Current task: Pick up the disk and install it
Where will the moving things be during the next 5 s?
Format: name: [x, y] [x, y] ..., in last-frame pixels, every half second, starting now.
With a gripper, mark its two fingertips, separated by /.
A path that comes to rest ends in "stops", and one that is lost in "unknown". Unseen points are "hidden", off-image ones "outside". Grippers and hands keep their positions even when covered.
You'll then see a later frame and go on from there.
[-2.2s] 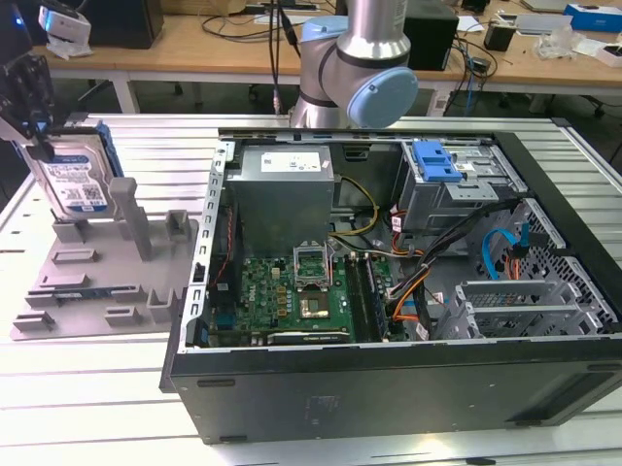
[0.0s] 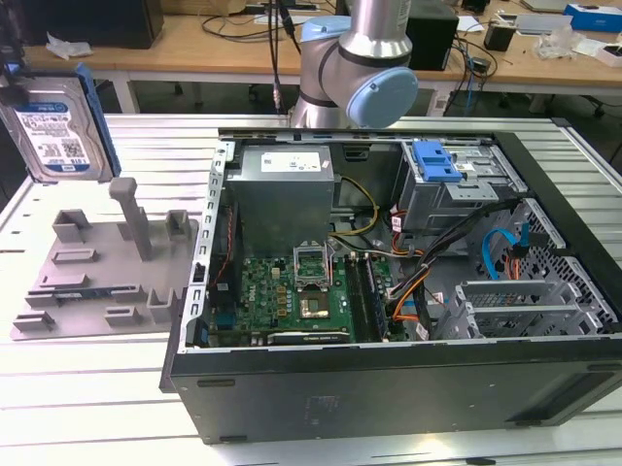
hard drive in blue caddy: [56, 129] [51, 119] [47, 105] [41, 90] [42, 82] [54, 81] [71, 80] [84, 80] [97, 80] [115, 81] [132, 82]
gripper: [38, 96]/[29, 108] [31, 81]/[22, 92] [25, 67]/[16, 78] [19, 52]/[9, 62] [16, 42]/[5, 52] [35, 39]/[26, 49] [54, 37]/[45, 48] [67, 37]/[59, 47] [82, 38]/[74, 48] [100, 39]/[93, 49] [120, 40]/[114, 50]

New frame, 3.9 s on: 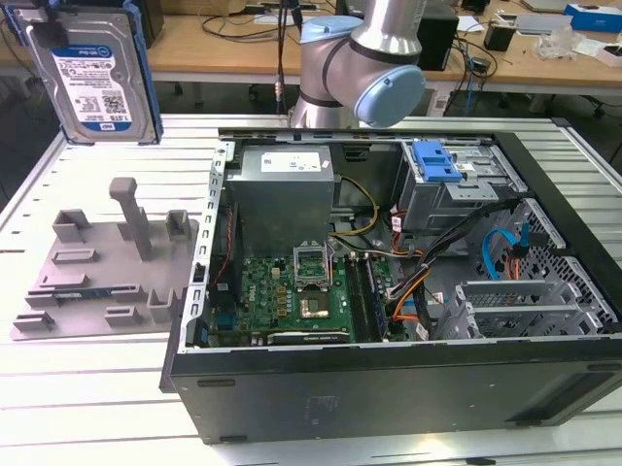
hard drive in blue caddy: [93, 80] [111, 81] [129, 82] [146, 83] [166, 85] [188, 88] [207, 92] [227, 96] [246, 101] [259, 106] [273, 111]
gripper: [78, 38]/[71, 48] [95, 38]/[88, 49] [113, 39]/[107, 50] [134, 41]/[129, 51] [153, 42]/[149, 53] [175, 46]/[172, 57] [196, 49]/[194, 60] [213, 52]/[212, 64] [234, 57]/[233, 69] [248, 62]/[249, 74] [263, 67]/[264, 80]

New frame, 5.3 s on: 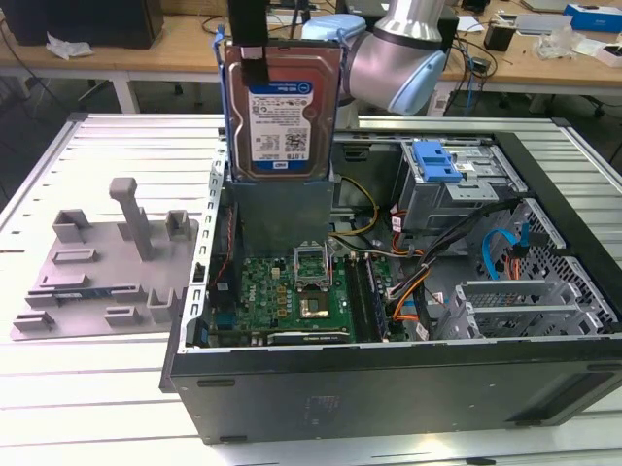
hard drive in blue caddy: [281, 115] [294, 122] [306, 128] [316, 134] [327, 141] [342, 150] [356, 158] [370, 164] [374, 166] [377, 167] [379, 168]
gripper: [268, 70]/[269, 83] [280, 75]/[282, 89] [291, 81]/[293, 95] [301, 88]/[305, 102] [312, 93]/[316, 109] [326, 101]/[331, 117] [341, 107]/[347, 124] [354, 113]/[361, 130] [362, 116]/[370, 134] stops

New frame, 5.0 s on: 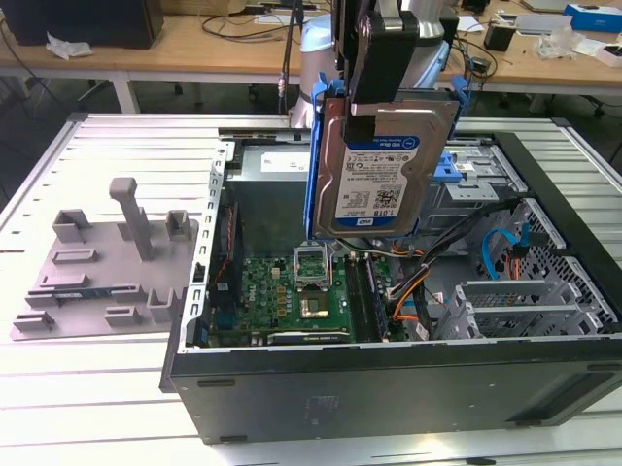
hard drive in blue caddy: [379, 168] [379, 168] [380, 169] [383, 171] [385, 173] [388, 176] [393, 179] [400, 183] [412, 186] [425, 188] [436, 190]
gripper: [362, 116]/[370, 134] [362, 116]/[370, 134] [362, 116]/[370, 134] [362, 116]/[370, 134] [365, 120]/[373, 139] [371, 124]/[378, 144] [377, 128]/[385, 148] [384, 132]/[392, 152] [393, 132]/[401, 153] [411, 133]/[420, 154] [421, 135]/[431, 155]

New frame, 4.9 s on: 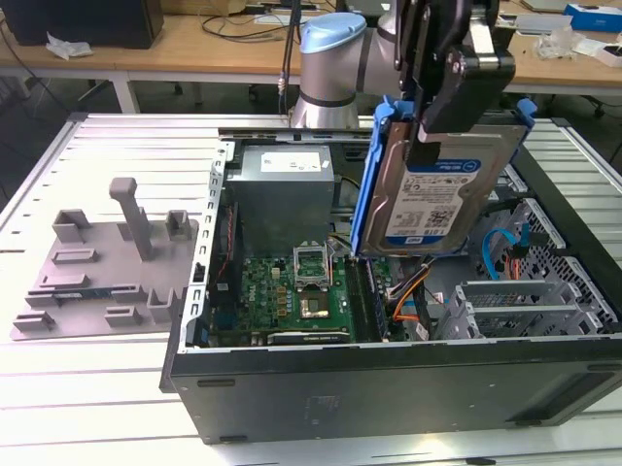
hard drive in blue caddy: [434, 189] [442, 192] [452, 195] [465, 201] [483, 205] [507, 209] [529, 213] [546, 214] [559, 214] [563, 214] [565, 216]
gripper: [419, 135]/[429, 155] [427, 136]/[437, 156] [434, 141]/[445, 162] [445, 147]/[457, 169] [465, 150]/[478, 172] [492, 153]/[507, 176] [517, 156]/[534, 178] [532, 156]/[549, 178] [543, 156]/[561, 178] [548, 157]/[565, 180] [549, 157]/[566, 180]

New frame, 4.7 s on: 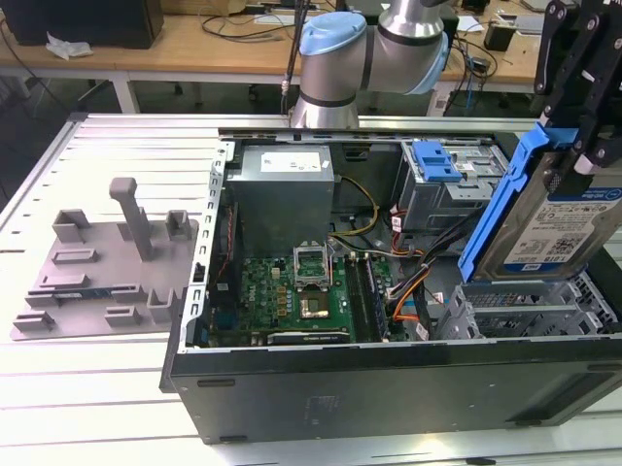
gripper: [548, 157]/[565, 180] [550, 158]/[566, 181] [550, 158]/[565, 181] [550, 157]/[566, 180] [549, 156]/[566, 179] [556, 157]/[573, 179] [555, 155]/[572, 178] [558, 156]/[575, 179] [558, 158]/[575, 181] [560, 161]/[577, 184] [559, 163]/[576, 186]

